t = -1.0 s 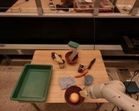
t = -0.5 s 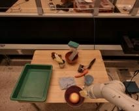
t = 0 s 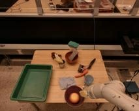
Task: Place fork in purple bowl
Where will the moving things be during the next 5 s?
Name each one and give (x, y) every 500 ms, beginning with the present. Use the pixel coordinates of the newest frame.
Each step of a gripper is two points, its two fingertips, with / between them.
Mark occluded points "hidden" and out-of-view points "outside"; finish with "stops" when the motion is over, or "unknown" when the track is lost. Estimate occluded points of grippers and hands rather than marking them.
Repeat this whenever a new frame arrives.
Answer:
blue cup: (89, 80) (89, 80) (89, 80) (89, 80) (89, 80) (90, 79) (92, 79) (93, 78) stops
robot's right gripper: (85, 89)/(79, 93) (86, 89)/(79, 93) (86, 89)/(79, 93) (86, 87)/(80, 91) (87, 81)/(80, 83) (89, 80)/(82, 82) (87, 77)/(80, 79) (88, 78)/(81, 79) (89, 79)/(82, 79) stops

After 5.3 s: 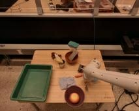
metal fork: (86, 83) (86, 83) (87, 79) (88, 76) (87, 76) (82, 82) (79, 87) (76, 90) (76, 92) stops
robot's right gripper: (87, 80)/(83, 80) (85, 80)/(84, 80) (85, 78)/(85, 78) (87, 72)/(86, 72) (86, 73)/(86, 73) (81, 80)/(81, 80) (80, 85)/(80, 85) (77, 89)/(76, 90) (77, 87)/(73, 95) (77, 85)/(72, 97) (77, 85)/(72, 97)

